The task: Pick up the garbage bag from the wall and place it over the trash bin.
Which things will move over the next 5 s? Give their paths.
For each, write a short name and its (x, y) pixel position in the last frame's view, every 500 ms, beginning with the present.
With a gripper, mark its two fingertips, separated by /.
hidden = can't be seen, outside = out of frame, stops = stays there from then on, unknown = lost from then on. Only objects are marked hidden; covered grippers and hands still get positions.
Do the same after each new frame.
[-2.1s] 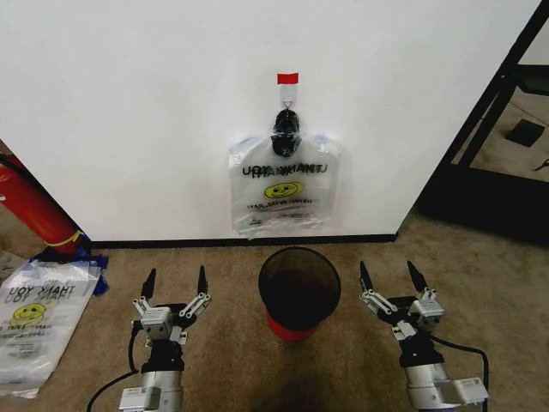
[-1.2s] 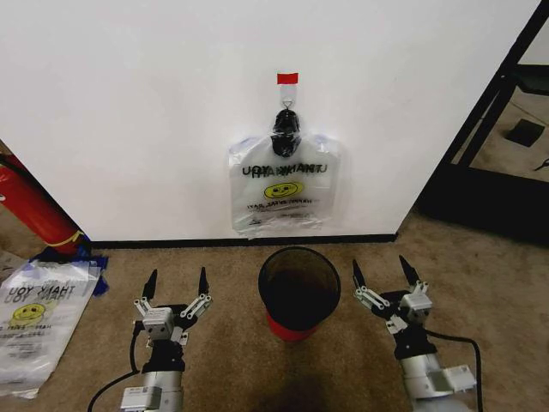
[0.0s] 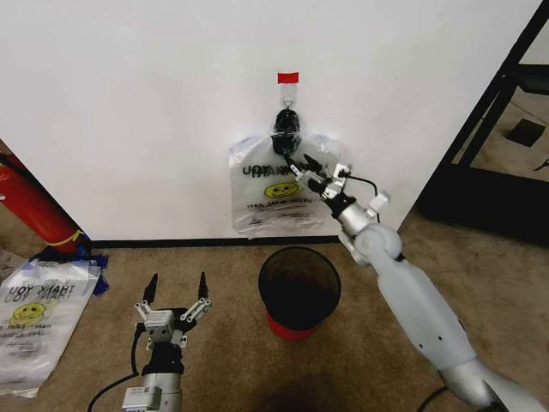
clear plastic bag with blue handles: (284, 183) (284, 183) (284, 183) (284, 183) (284, 183) (285, 183) (290, 186) (299, 191) (294, 209) (302, 220) (304, 221)
robot's right gripper: (303, 154)/(287, 155) (293, 154)/(278, 152) (287, 149)/(274, 147) (287, 146)/(282, 145) (293, 145)/(293, 145) (297, 159)/(297, 159) (296, 190)/(296, 190) (302, 218)/(302, 219) (305, 246)/(305, 246) (306, 269)/(306, 269) (310, 287)/(310, 287)

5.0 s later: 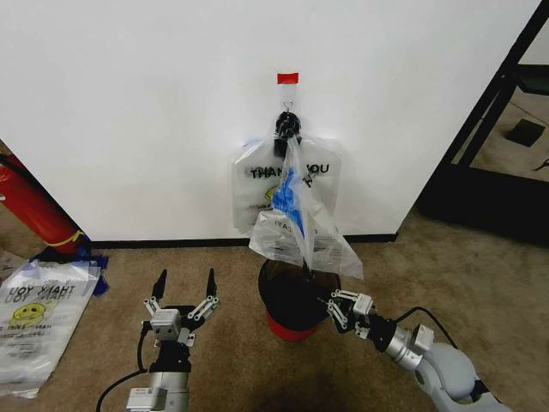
clear plastic bag with blue handles: (304, 221) (307, 220) (306, 219) (307, 219) (309, 209) (310, 201) (305, 200) (307, 201) stops
robot's left gripper: (167, 272)/(210, 271) (167, 272)/(210, 271) (168, 272)/(210, 271) (170, 273)/(212, 272) (187, 259)/(228, 261) (217, 244)/(252, 242) (254, 242)/(281, 233) (279, 229)/(295, 216) (285, 221)/(301, 203) (281, 217)/(296, 199) (287, 214)/(297, 202)
robot's right gripper: (310, 287)/(310, 287) (314, 300)/(314, 300) (313, 311)/(313, 311) (311, 324)/(311, 324) (335, 264)/(335, 264) (346, 254)/(345, 254) (334, 258)/(334, 258) (340, 260)/(340, 260) stops

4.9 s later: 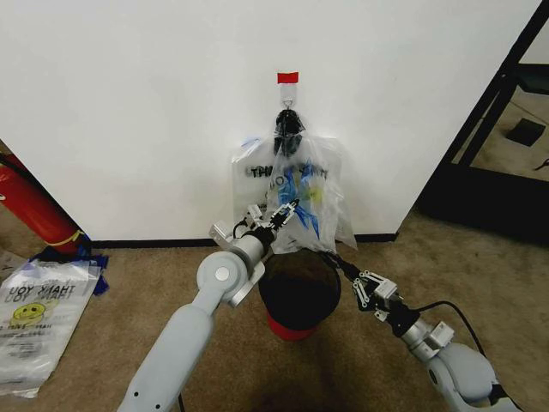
clear plastic bag with blue handles: (310, 199) (311, 199) (305, 200) (286, 198) (278, 197) (283, 197) (281, 197) (282, 197) (284, 198) (290, 202) (299, 212)
robot's left gripper: (287, 214)/(298, 202) (290, 208)/(291, 207) (285, 202)/(285, 202) (268, 202)/(268, 202) (278, 207)/(278, 207) (277, 206)/(277, 205) (276, 207)/(276, 207) (277, 208)/(277, 208) (279, 208)/(279, 208) (266, 206)/(266, 205) (255, 222)/(255, 222)
robot's right gripper: (340, 262)/(340, 262) (340, 262)/(339, 262) (343, 260)/(343, 261) (359, 253)/(347, 264) (380, 217)/(352, 245) (326, 206)/(304, 232) (301, 195)/(281, 221) (293, 206)/(283, 220) (293, 213)/(293, 213) (306, 201)/(306, 201) (338, 218)/(338, 218)

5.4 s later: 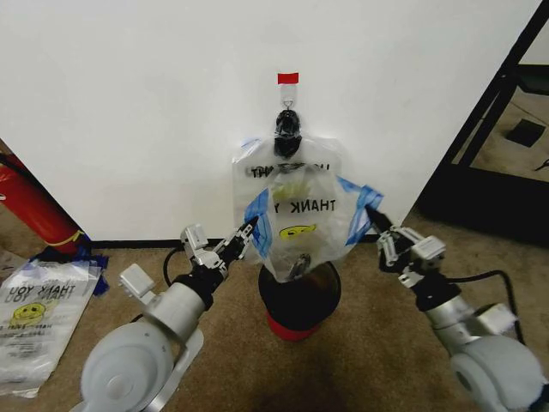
clear plastic bag with blue handles: (307, 220) (311, 220) (311, 225) (307, 237) (303, 249) (301, 264) (302, 282) (304, 298) (305, 302) stops
robot's left gripper: (257, 219)/(257, 219) (242, 214)/(242, 214) (245, 217)/(246, 217) (249, 226)/(249, 226) (243, 255)/(243, 255) (251, 289)/(251, 289) (243, 321)/(243, 321) (223, 331)/(223, 331) (244, 339)/(244, 339) (253, 330)/(253, 330) (251, 325)/(251, 325)
robot's right gripper: (371, 207)/(371, 207) (393, 171)/(393, 171) (374, 190)/(374, 190) (342, 223)/(341, 223) (328, 251)/(328, 251) (367, 275)/(366, 275) (383, 303)/(383, 303) (384, 306)/(384, 306) (384, 319)/(384, 319) (371, 307)/(370, 307) (362, 297)/(362, 297)

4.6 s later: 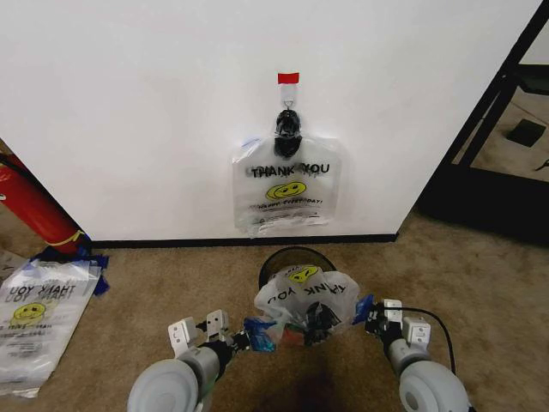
robot's left gripper: (252, 329)/(252, 329) (249, 324)/(249, 324) (248, 320)/(248, 320) (237, 335)/(252, 331) (217, 360)/(254, 355) (218, 350)/(255, 346) (220, 345)/(256, 341) (225, 344)/(261, 340) (225, 342)/(261, 337) (225, 337)/(260, 332) (225, 335)/(260, 330)
robot's right gripper: (370, 305)/(369, 305) (362, 296)/(362, 296) (368, 288)/(368, 288) (387, 296)/(372, 296) (419, 300)/(384, 316) (367, 295)/(349, 325) (336, 299)/(327, 322) (335, 311)/(333, 317) (327, 290)/(327, 290) (318, 276)/(318, 276) (329, 273)/(326, 277)

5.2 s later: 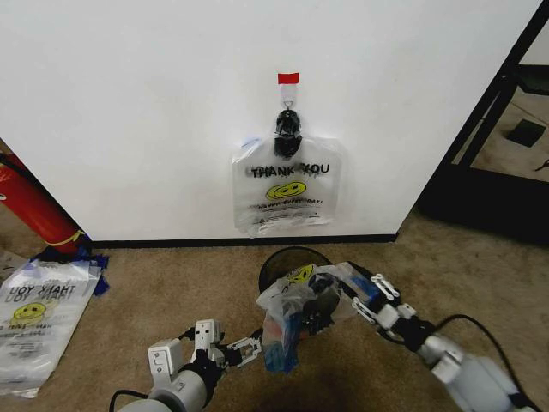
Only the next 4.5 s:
clear plastic bag with blue handles: (309, 308) (311, 308) (311, 308) (311, 308) (311, 308) (309, 302) (307, 296) (299, 285) (277, 279) (269, 282)
black mesh trash bin with red base: (298, 293) (298, 293) (298, 293) (298, 293) (298, 293) (296, 289) (293, 285) (282, 279) (257, 278) (248, 287)
robot's left gripper: (225, 335)/(261, 330) (220, 325)/(256, 321) (221, 266)/(251, 270) (247, 247)/(272, 258) (261, 258)/(285, 267) (271, 264)/(282, 269) (272, 267)/(273, 267) (254, 261)/(254, 261) (221, 270)/(221, 270) (218, 287)/(218, 287)
robot's right gripper: (349, 266)/(339, 278) (381, 289)/(359, 322) (456, 262)/(410, 285) (523, 280)/(464, 283) (513, 277)/(457, 280) (512, 279)/(457, 281) (509, 278)/(454, 281) (502, 277)/(448, 281) (486, 274)/(436, 279) (477, 275)/(427, 282)

